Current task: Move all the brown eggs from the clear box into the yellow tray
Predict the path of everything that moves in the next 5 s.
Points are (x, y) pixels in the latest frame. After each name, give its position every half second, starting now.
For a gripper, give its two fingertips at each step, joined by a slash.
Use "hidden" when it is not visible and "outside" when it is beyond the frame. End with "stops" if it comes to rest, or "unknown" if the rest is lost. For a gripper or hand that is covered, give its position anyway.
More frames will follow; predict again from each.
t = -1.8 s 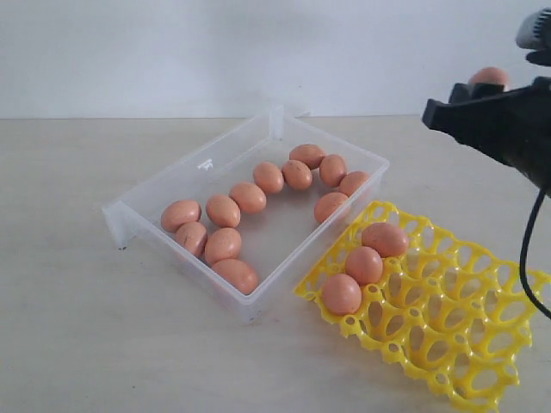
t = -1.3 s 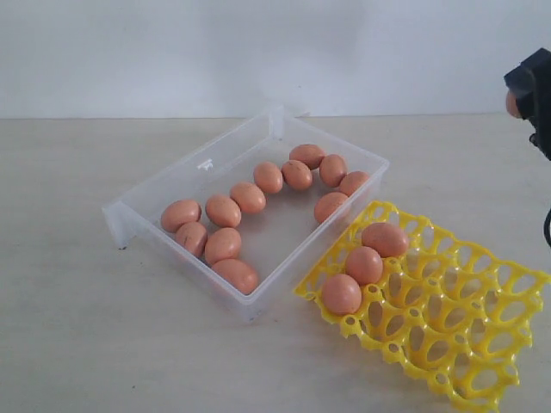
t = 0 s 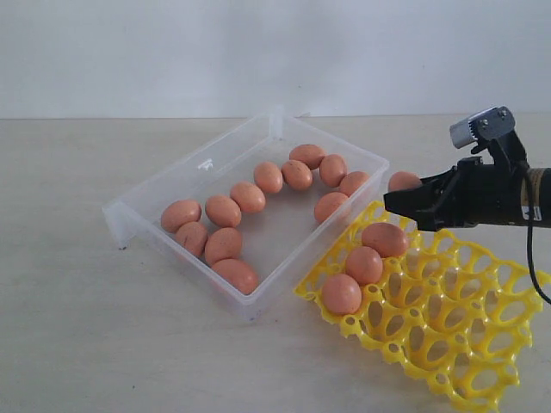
brown egg: (405, 187) (405, 192) (405, 200) (401, 207) (398, 215) stops
brown egg: (248, 197) (248, 197) (248, 197) (248, 197) (248, 197) (248, 197) (248, 197) (254, 199) (269, 202) (285, 206) (297, 219)
brown egg: (268, 177) (268, 177) (268, 177) (268, 177) (268, 177) (268, 177) (268, 177) (268, 178) (270, 178) (272, 179) (268, 189)
robot's right gripper: (387, 200)/(405, 190) (386, 212)/(406, 204) (387, 211)/(406, 204) (384, 212)/(408, 204) (387, 132)/(408, 134) (323, 72)/(324, 72) (308, 162)/(308, 162) (218, 191)/(236, 179) (197, 201)/(221, 179) (209, 222)/(231, 202) (212, 223)/(231, 207)

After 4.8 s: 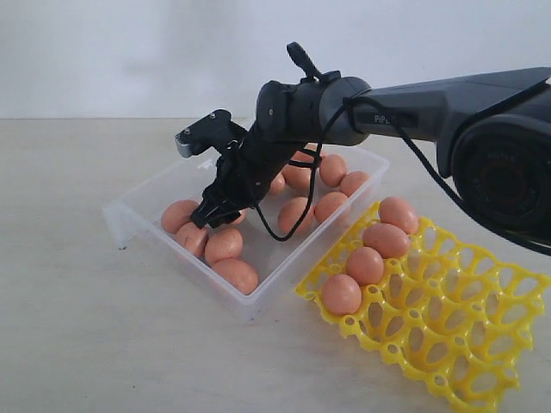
brown egg: (229, 211) (231, 216) (244, 181) (425, 104) (407, 146) (389, 189) (378, 229) (371, 267) (376, 296) (379, 303) (380, 307)
brown egg: (295, 215) (299, 224) (300, 237) stops
brown egg: (271, 181) (264, 201) (237, 207) (241, 207) (254, 207) (268, 207) (273, 207) stops
brown egg: (297, 176) (286, 187) (269, 201) (277, 200) (288, 201) (298, 201) stops
robot's right gripper: (211, 220)/(230, 205) (211, 225)/(232, 212) (218, 187)/(243, 175) (394, 108)/(432, 111) (542, 79)/(549, 108) (400, 164)/(409, 169) (344, 266)/(345, 244) (351, 300)/(352, 275) (358, 317)/(363, 296) (360, 318)/(366, 296) (346, 279)/(359, 255)

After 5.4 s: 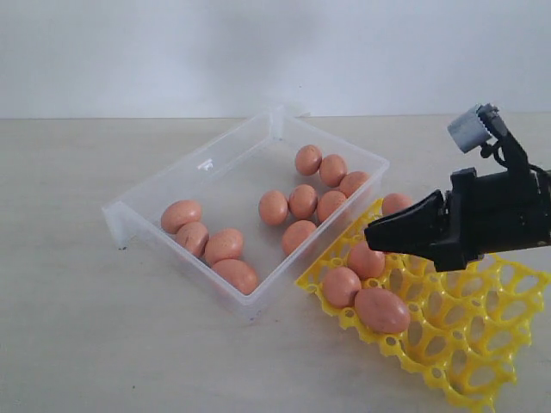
robot's right gripper: (364, 235)/(366, 233) (392, 291)/(392, 291) (411, 319)/(411, 319) (410, 315)/(410, 315) (404, 317)/(404, 317) (406, 332)/(406, 332) (352, 150)/(352, 150) (251, 142)/(251, 142) (286, 206)/(286, 206) (253, 270)/(266, 244) (231, 294)/(239, 266)

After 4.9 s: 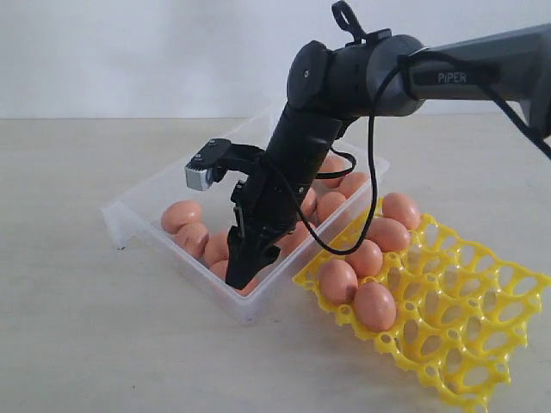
brown egg: (233, 277) (231, 270) (238, 245) hidden hidden hidden (391, 245) (389, 264) (392, 268) (400, 278) (400, 278)
brown egg: (191, 239) (176, 236) (180, 237) (192, 240) (208, 247) (223, 255) (236, 261) stops
brown egg: (181, 216) (173, 207) (170, 210) (171, 223) (193, 223) (216, 222) (235, 222) (242, 220) stops
brown egg: (223, 247) (209, 241) (212, 244) (226, 244) (241, 245) (255, 245) (266, 245) stops
robot's right gripper: (232, 287)/(243, 260) (216, 289)/(227, 267) (217, 260)/(232, 240) (295, 158)/(326, 143) (510, 95)/(529, 125) (414, 159)/(425, 162) (373, 263)/(382, 242) (371, 279)/(381, 259) (371, 278)/(382, 257) (371, 250)/(386, 232) (349, 77)/(365, 77)

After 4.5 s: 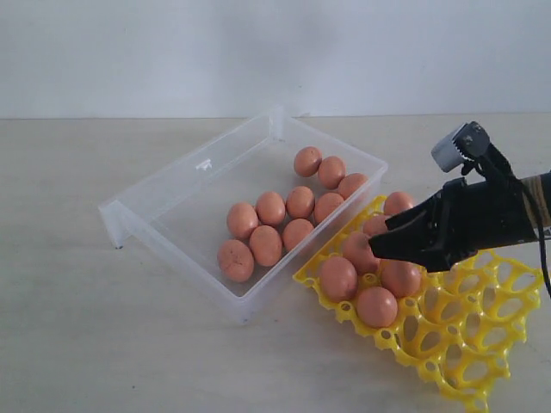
brown egg: (236, 261) (236, 261) (236, 261) (236, 261) (236, 261) (233, 260) (229, 255) (231, 210) (257, 91) hidden hidden
brown egg: (242, 220) (242, 220) (242, 220) (242, 220) (242, 220) hidden hidden hidden (228, 219) (234, 229) (237, 233)
robot's right gripper: (371, 250)/(386, 232) (349, 77)/(365, 77) (163, 51)/(165, 50) (221, 57)/(222, 57) (231, 194)/(238, 191) (214, 265)/(243, 246) (208, 275)/(235, 261) (197, 224)/(225, 212) (213, 113)/(248, 101) (528, 81)/outside outside

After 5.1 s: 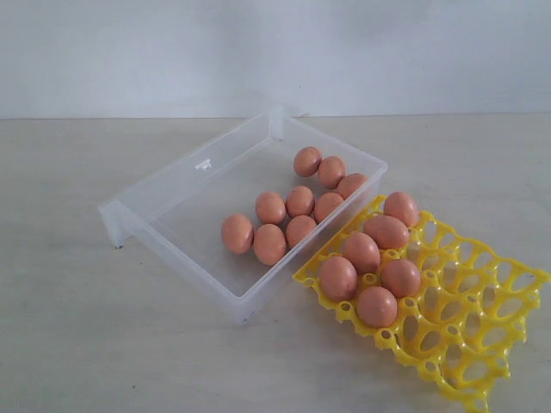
brown egg: hidden (442, 120) (455, 204) (430, 221) (426, 225) (426, 224) (426, 227) (426, 230) (424, 243) (423, 252) (423, 252)
robot's right gripper: outside (424, 137)/(432, 121) (437, 221)/(445, 199) (412, 236)/(422, 215) (408, 240)/(420, 222) (408, 236)/(422, 221) (408, 240)/(422, 226) (408, 242)/(422, 231) (407, 244)/(423, 232) (399, 210)/(428, 203) (343, 22)/(343, 23)

